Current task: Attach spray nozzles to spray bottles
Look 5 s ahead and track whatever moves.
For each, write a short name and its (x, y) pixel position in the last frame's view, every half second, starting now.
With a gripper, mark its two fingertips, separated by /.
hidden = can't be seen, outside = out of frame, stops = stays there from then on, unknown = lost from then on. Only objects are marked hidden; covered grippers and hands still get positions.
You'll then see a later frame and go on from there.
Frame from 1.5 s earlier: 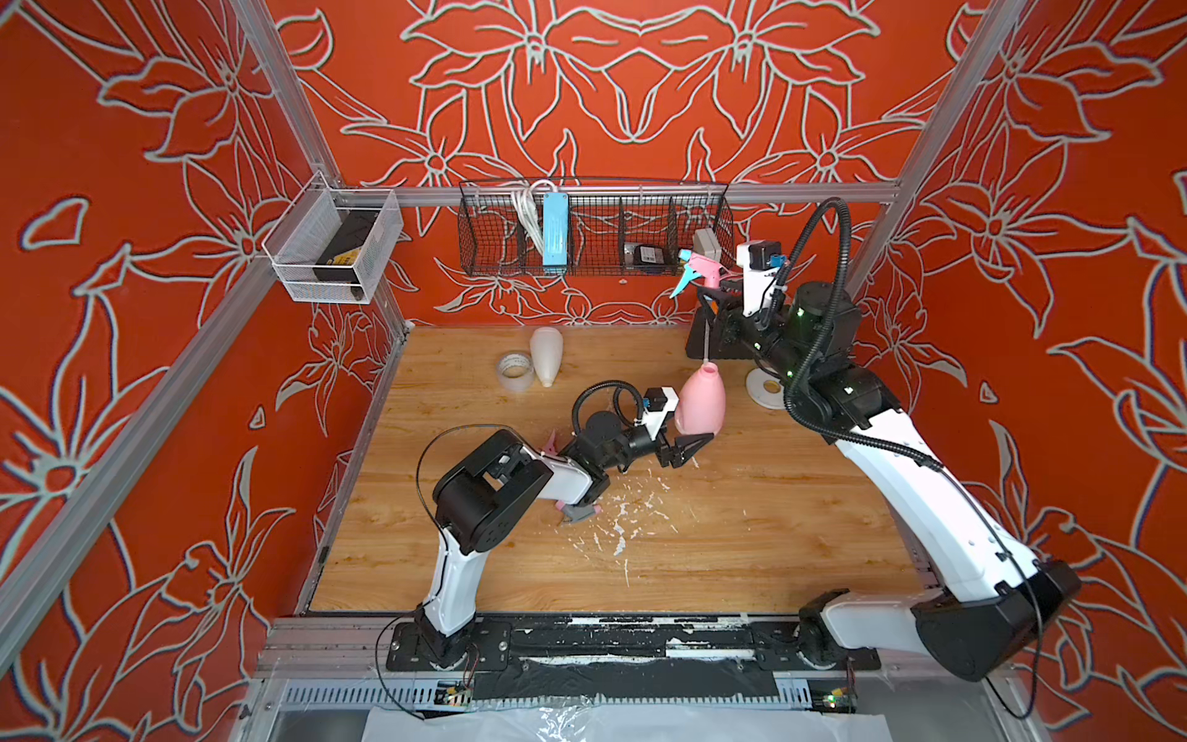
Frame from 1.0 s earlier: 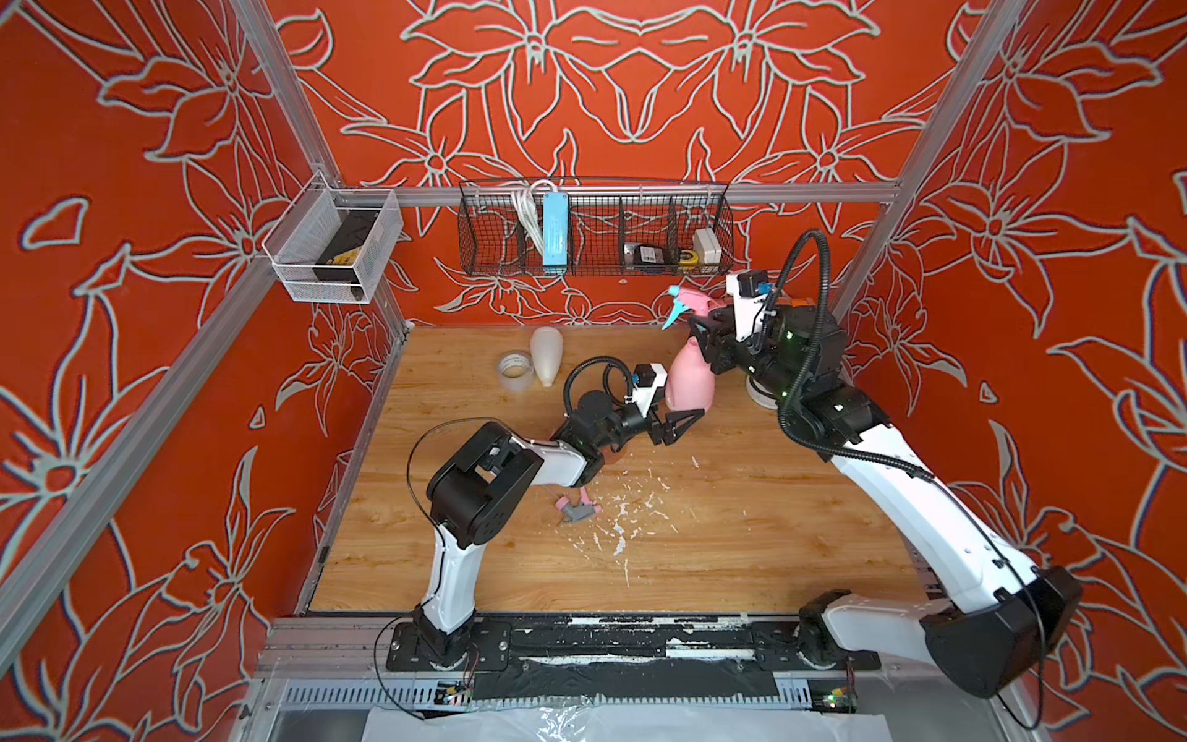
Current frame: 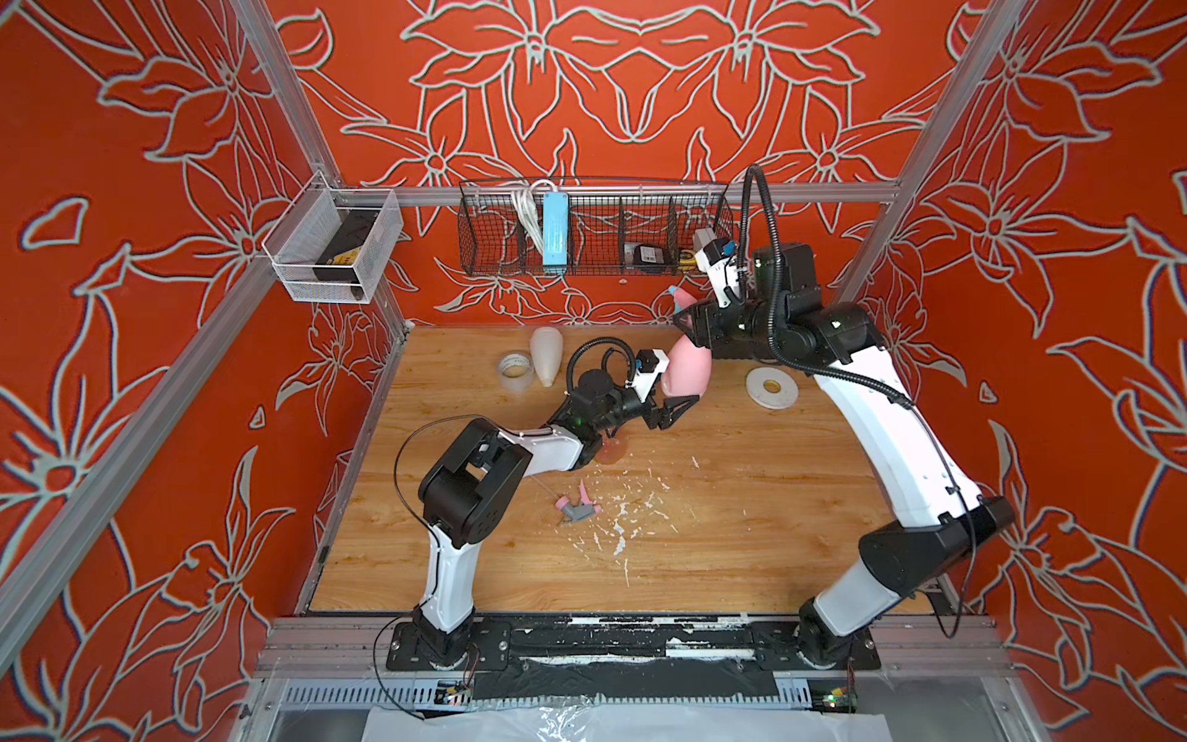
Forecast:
right gripper: (673, 321)/(690, 312) (675, 316)/(694, 307) (677, 312)/(697, 302) (683, 309)/(702, 304) (692, 299)/(707, 298) (695, 304)/(710, 299) (697, 315)/(710, 305) (695, 302)/(712, 291) (690, 321)/(707, 306) (666, 328)/(688, 312) (662, 325)/(684, 309)

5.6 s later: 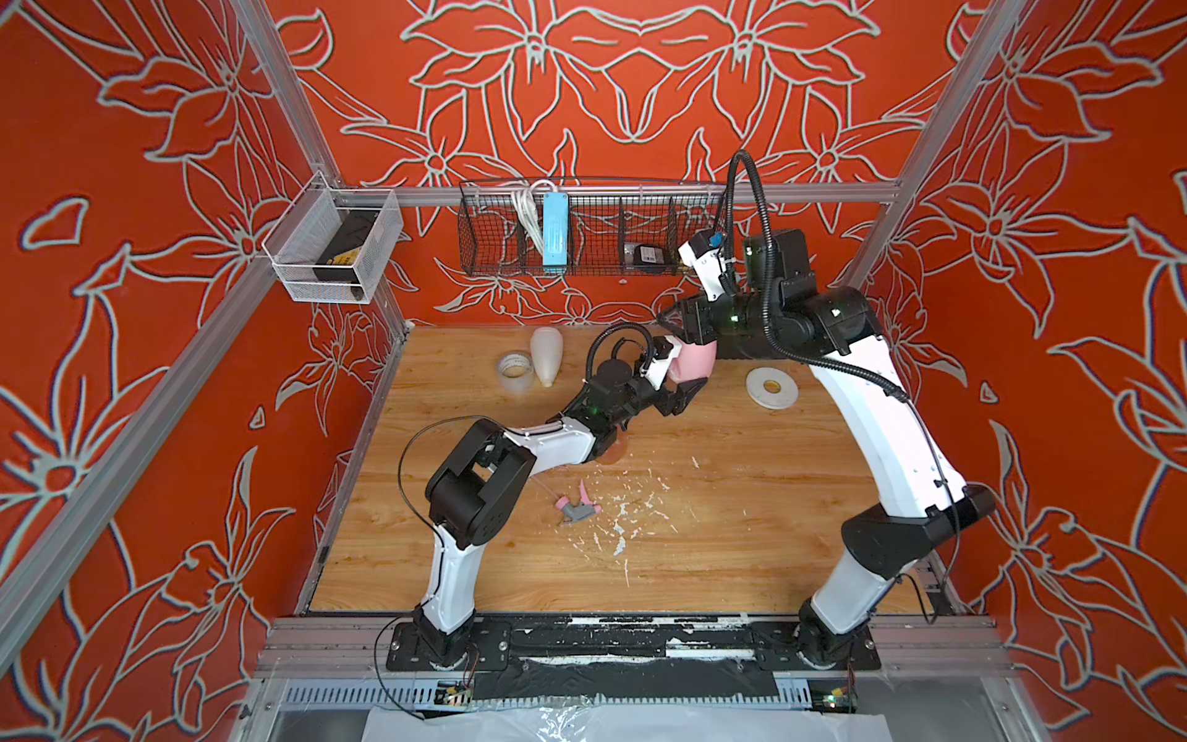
right gripper: (658, 321)/(679, 306) (687, 302)/(706, 290) (701, 301)/(718, 290) (705, 304)/(722, 293) (709, 298)/(726, 288) (721, 309)/(733, 300) (700, 321)/(716, 309) (693, 319)/(712, 308) (686, 312)/(706, 301) (705, 286)/(721, 276) (699, 295)/(716, 284)

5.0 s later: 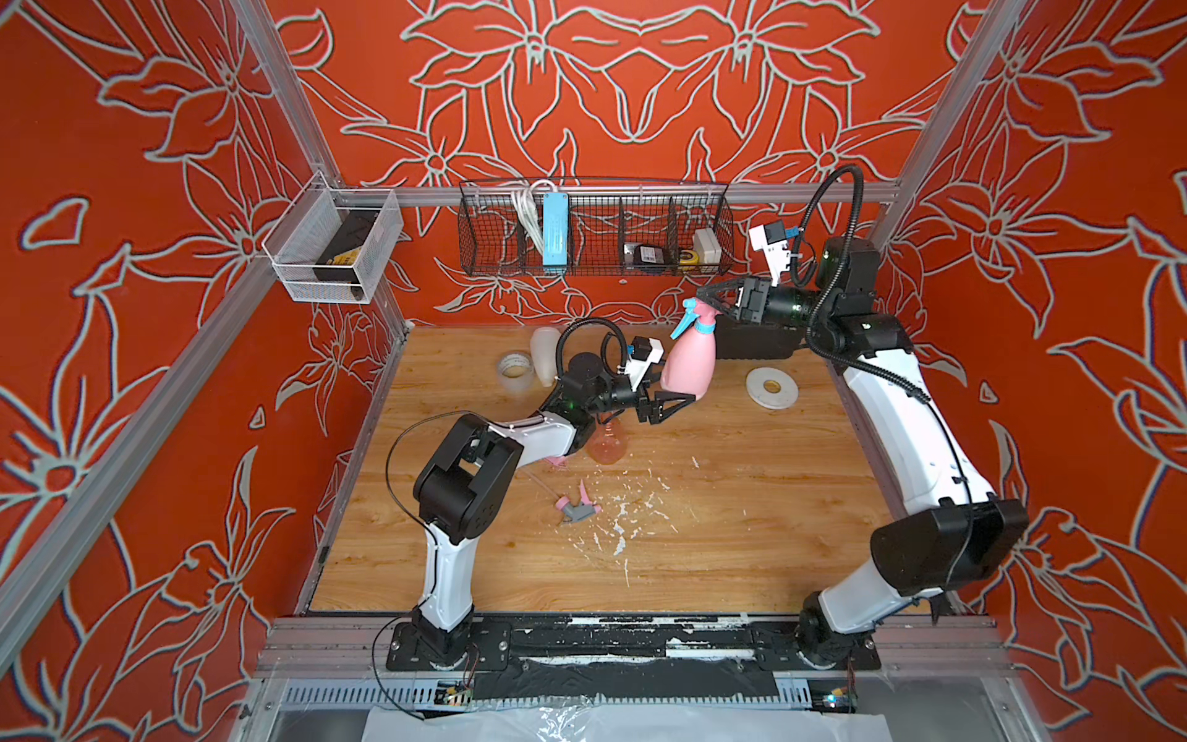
right gripper: (699, 295)/(716, 284) (709, 306)/(725, 297) (705, 315)/(721, 304) (671, 323)/(692, 310) (709, 282)/(725, 273) (695, 299)/(714, 289) (684, 314)/(703, 304) (673, 318)/(694, 306) (683, 300)/(703, 289) (692, 295)/(710, 285) (688, 314)/(705, 303)

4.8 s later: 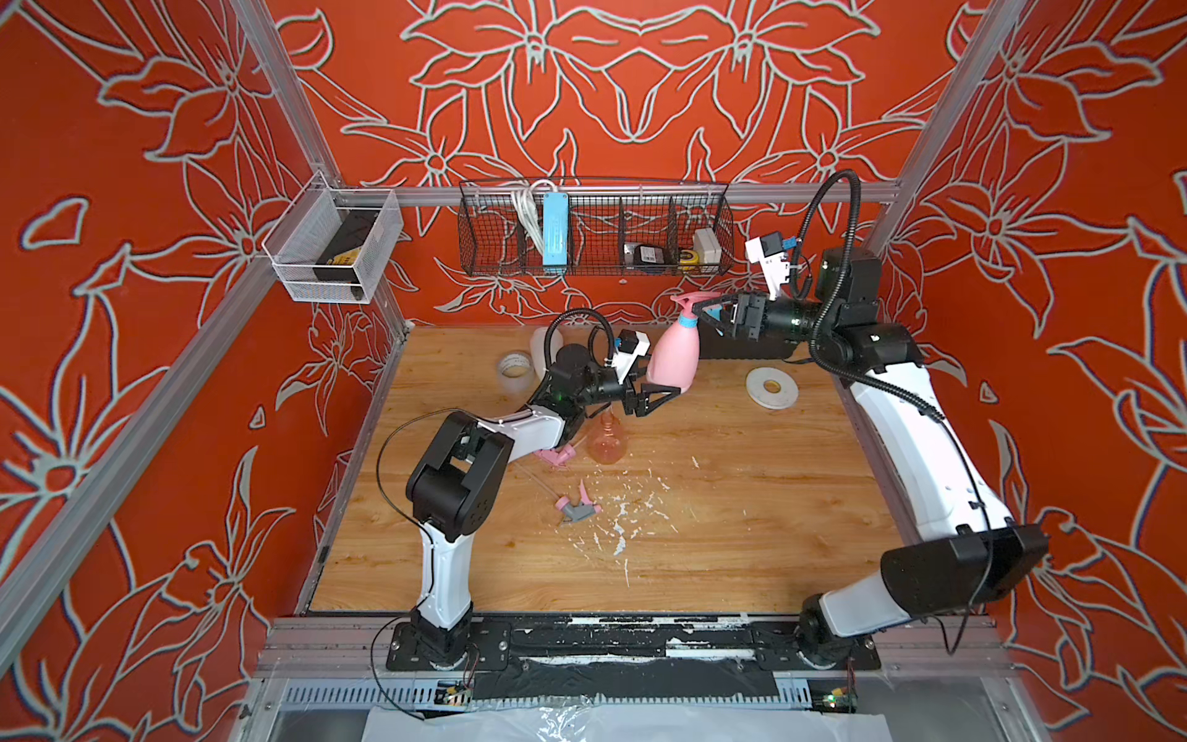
right gripper: (695, 310)/(712, 299) (676, 321)/(695, 309) (674, 319)/(693, 306) (688, 308)/(706, 295) (683, 311)/(702, 299) (679, 313)/(697, 302) (678, 317)/(696, 306) (677, 321)/(696, 309) (678, 324)/(696, 313) stops

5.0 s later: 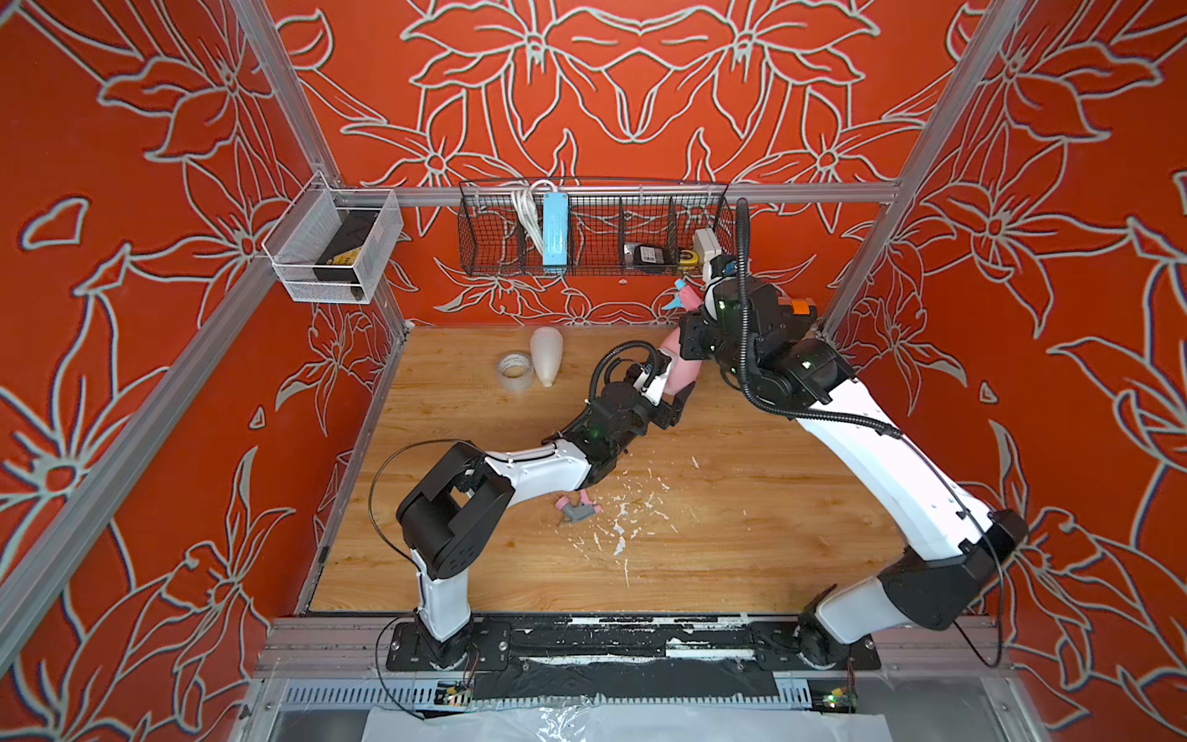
pink spray bottle body: (679, 362) (695, 369) (716, 391) (705, 400) stops
pink and blue spray nozzle: (686, 301) (707, 304) (721, 338) (708, 350) (702, 360) stops
left gripper: (692, 388)/(662, 369) (686, 390)/(658, 364) (655, 399)/(625, 382) (603, 390)/(581, 386) (567, 374)/(548, 375) (566, 357)/(547, 355) (565, 357)/(544, 357) (559, 371)/(537, 371) stops
right gripper: (681, 328)/(697, 319) (695, 326)/(712, 321) (712, 356)/(729, 351) (701, 369)/(718, 362) (699, 373)/(713, 366) (698, 375)/(713, 370) (694, 380)/(711, 374) stops

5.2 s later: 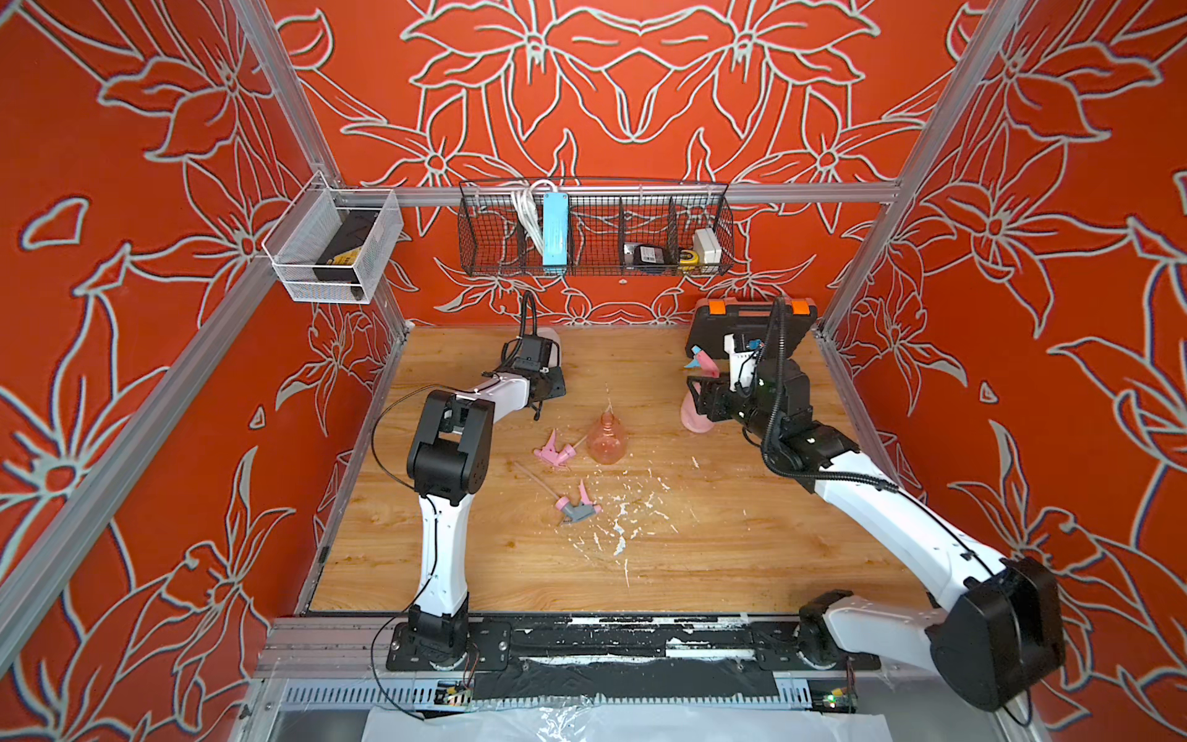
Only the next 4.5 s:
white spray bottle body: (545, 354) (545, 354) (545, 354) (545, 354) (547, 354) (562, 347) (592, 345) (619, 343) (630, 339) (636, 333)
left gripper: (564, 380)/(540, 378) (566, 380)/(542, 377) (565, 379)/(542, 375) (564, 378)/(543, 373) (565, 378)/(544, 372) (572, 373)/(553, 366) (594, 378)/(576, 364) (615, 382)/(596, 364) (624, 378)/(603, 363) (631, 375)/(609, 361)
right gripper: (686, 382)/(705, 377) (684, 382)/(703, 378) (684, 383)/(702, 378) (683, 384)/(701, 378) (681, 384)/(700, 378) (671, 378)/(691, 371) (651, 357)/(673, 347) (634, 337)/(657, 325) (632, 322)/(656, 316) (629, 317)/(655, 311)

